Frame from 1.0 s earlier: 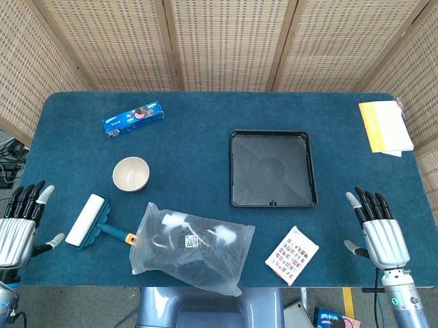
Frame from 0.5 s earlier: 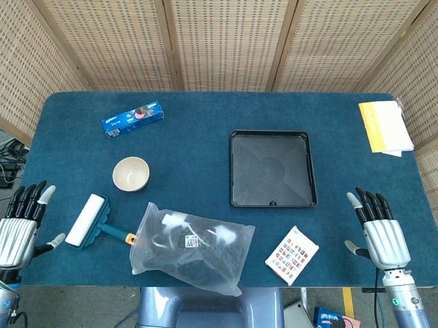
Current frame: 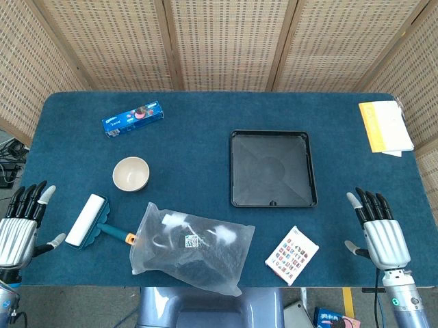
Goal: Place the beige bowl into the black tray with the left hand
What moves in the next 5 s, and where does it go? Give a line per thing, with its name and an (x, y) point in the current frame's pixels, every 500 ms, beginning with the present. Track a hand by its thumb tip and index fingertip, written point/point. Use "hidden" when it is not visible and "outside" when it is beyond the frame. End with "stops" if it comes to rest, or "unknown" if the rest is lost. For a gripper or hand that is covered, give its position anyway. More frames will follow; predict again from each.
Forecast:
beige bowl: (131, 174) (131, 174) (131, 174) (131, 174) (131, 174) (131, 174) (130, 173) (134, 167) (149, 158) (185, 147) (231, 142)
left robot hand: (64, 235)/(54, 187) (67, 232)/(60, 184) (80, 210)/(81, 180) (100, 194)/(104, 172) (115, 195)/(119, 177) (122, 195)/(126, 181) (123, 192)/(126, 180) (127, 184)/(130, 175) (140, 176)/(144, 166) (175, 165)/(179, 154) (219, 159)/(225, 148)
right robot hand: (346, 242)/(348, 194) (347, 242)/(350, 193) (347, 241)/(350, 193) (351, 239)/(356, 191) (354, 238)/(361, 189) (356, 236)/(364, 188) (356, 237)/(364, 188) (356, 236)/(365, 188) (361, 234)/(371, 186) (370, 229)/(385, 182) (378, 228)/(395, 180)

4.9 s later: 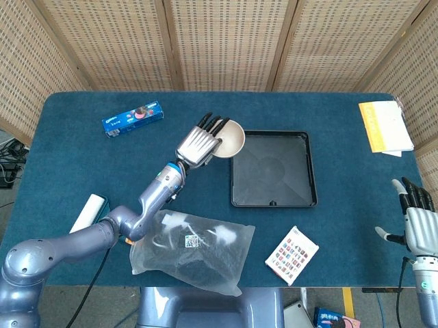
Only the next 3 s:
beige bowl: (226, 139) (254, 151) (272, 165) (269, 174) (264, 174) stops
left robot hand: (213, 156)/(220, 146) (242, 167)/(248, 157) (261, 179)/(268, 169) (259, 187)/(265, 178) (252, 186)/(263, 172) (235, 168)/(255, 138) (225, 158)/(250, 117)
right robot hand: (376, 228)/(393, 180) (382, 227)/(402, 180) (387, 225)/(409, 178) (388, 224)/(411, 177) (387, 223)/(409, 177) (385, 224)/(407, 177) (383, 224)/(405, 177)

